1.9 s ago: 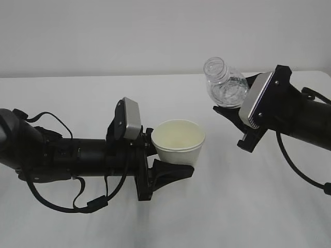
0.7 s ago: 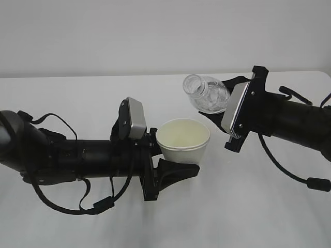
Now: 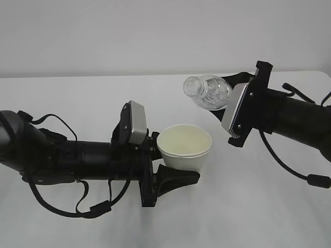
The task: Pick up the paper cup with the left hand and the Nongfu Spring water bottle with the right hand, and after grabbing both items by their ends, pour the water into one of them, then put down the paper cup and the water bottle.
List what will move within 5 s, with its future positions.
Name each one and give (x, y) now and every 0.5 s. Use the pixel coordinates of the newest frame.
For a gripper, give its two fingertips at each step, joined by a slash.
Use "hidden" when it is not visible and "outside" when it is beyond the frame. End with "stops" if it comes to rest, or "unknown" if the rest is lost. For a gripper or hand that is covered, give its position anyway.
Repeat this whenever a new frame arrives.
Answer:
white paper cup: (185, 150) (181, 146) (179, 144) (180, 147) (180, 148) (180, 148) (180, 148) (180, 148) (180, 150) (180, 148) (179, 147)
clear plastic water bottle: (214, 92) (213, 93) (213, 94) (214, 92) (215, 90) stops
robot's left gripper: (190, 154)/(196, 175) (189, 151)/(196, 171) (185, 148)/(192, 168) (185, 151)/(192, 171) (186, 152)/(192, 172) (186, 152)/(192, 172) (186, 152)/(192, 172) (186, 153)/(192, 173) (186, 154)/(192, 175) (186, 153)/(192, 173) (185, 151)/(192, 171)
robot's right gripper: (209, 105)/(216, 82) (209, 103)/(216, 81) (211, 99)/(216, 76) (212, 95)/(217, 72) (214, 90)/(219, 68) (214, 85)/(219, 62) stops

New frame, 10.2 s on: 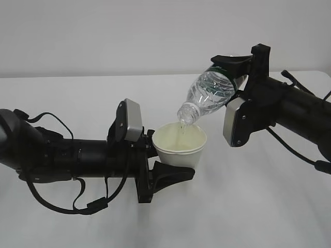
white paper cup: (179, 147) (180, 148) (180, 148) (180, 148) (180, 148) (181, 148) (181, 148) (182, 149) (182, 149) (182, 149) (186, 151)
robot's left gripper: (185, 151)/(192, 171) (186, 152)/(192, 172) (185, 152)/(192, 172) (185, 152)/(192, 172) (185, 152)/(192, 172) (186, 152)/(192, 172) (187, 153)/(194, 173) (187, 153)/(194, 173) (187, 153)/(194, 173) (187, 153)/(194, 173) (191, 156)/(198, 176)

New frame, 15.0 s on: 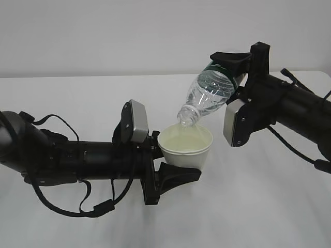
clear plastic water bottle: (214, 85) (214, 85) (214, 84) (214, 83) (217, 78) (225, 69) (232, 59) (241, 51) (253, 44) (262, 48) (267, 58)
robot's right gripper: (214, 80)/(215, 59) (214, 80)/(215, 59) (213, 80)/(216, 58) (212, 80)/(217, 57) (212, 79)/(219, 56) (215, 76)/(227, 53) (220, 70)/(235, 50) (224, 66)/(243, 48) (231, 61)/(252, 47) (250, 59)/(272, 49) (265, 63)/(289, 56)

